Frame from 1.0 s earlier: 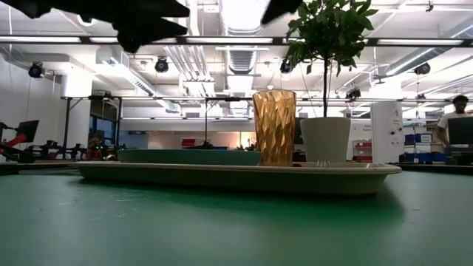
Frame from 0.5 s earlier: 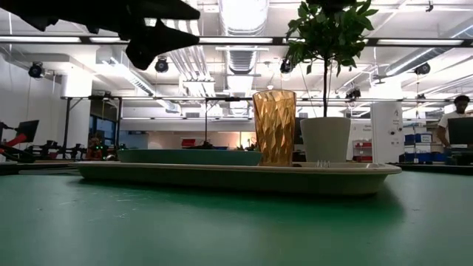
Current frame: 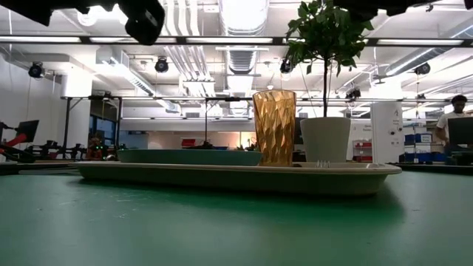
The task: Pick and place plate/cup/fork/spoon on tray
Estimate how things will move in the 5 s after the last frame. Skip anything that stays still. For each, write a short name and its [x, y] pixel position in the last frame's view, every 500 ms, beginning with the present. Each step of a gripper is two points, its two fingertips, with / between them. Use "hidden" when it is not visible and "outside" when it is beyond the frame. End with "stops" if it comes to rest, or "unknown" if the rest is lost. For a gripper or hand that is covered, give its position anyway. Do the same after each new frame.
robot's left gripper: outside [141, 7]/[141, 7] [115, 26]/[115, 26] [110, 32]/[110, 32] [111, 34]/[111, 34] [112, 36]/[112, 36] [114, 48]/[114, 48] [116, 67]/[116, 67] [116, 90]/[116, 90] [129, 99]/[129, 99] outside
robot's right gripper: outside outside outside outside outside outside [421, 34]/[418, 35] [390, 69]/[388, 68] stops

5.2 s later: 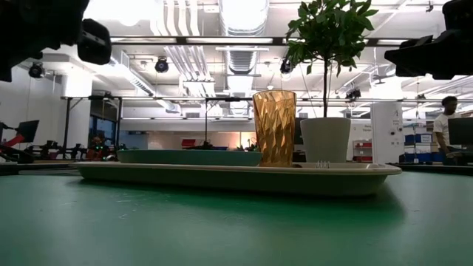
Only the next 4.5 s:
robot's left gripper: outside [115, 32]/[115, 32] [116, 55]/[116, 55] [111, 65]/[111, 65] [112, 78]/[112, 78] [114, 79]/[114, 79] [114, 90]/[114, 90] [113, 102]/[113, 102] [110, 54]/[110, 54] [101, 26]/[101, 26]

